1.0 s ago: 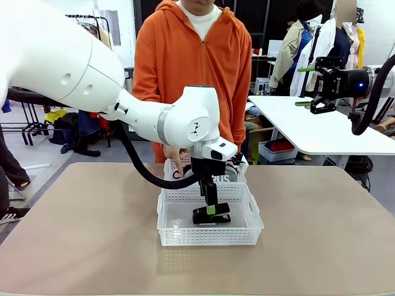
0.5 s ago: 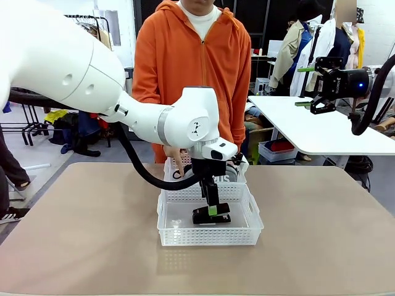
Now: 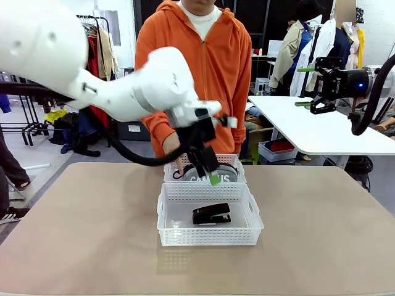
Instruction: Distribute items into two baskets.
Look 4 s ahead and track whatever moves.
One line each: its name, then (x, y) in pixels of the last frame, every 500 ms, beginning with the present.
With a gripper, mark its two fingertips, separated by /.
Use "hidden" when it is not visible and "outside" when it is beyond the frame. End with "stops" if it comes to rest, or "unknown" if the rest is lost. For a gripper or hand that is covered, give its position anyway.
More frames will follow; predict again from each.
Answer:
robot's left gripper: (218, 184)/(206, 176) (196, 148)/(181, 154) (199, 149)/(183, 155) (184, 129)/(167, 144) (158, 94)/(148, 121) (140, 76)/(137, 105) (131, 72)/(131, 102) stops

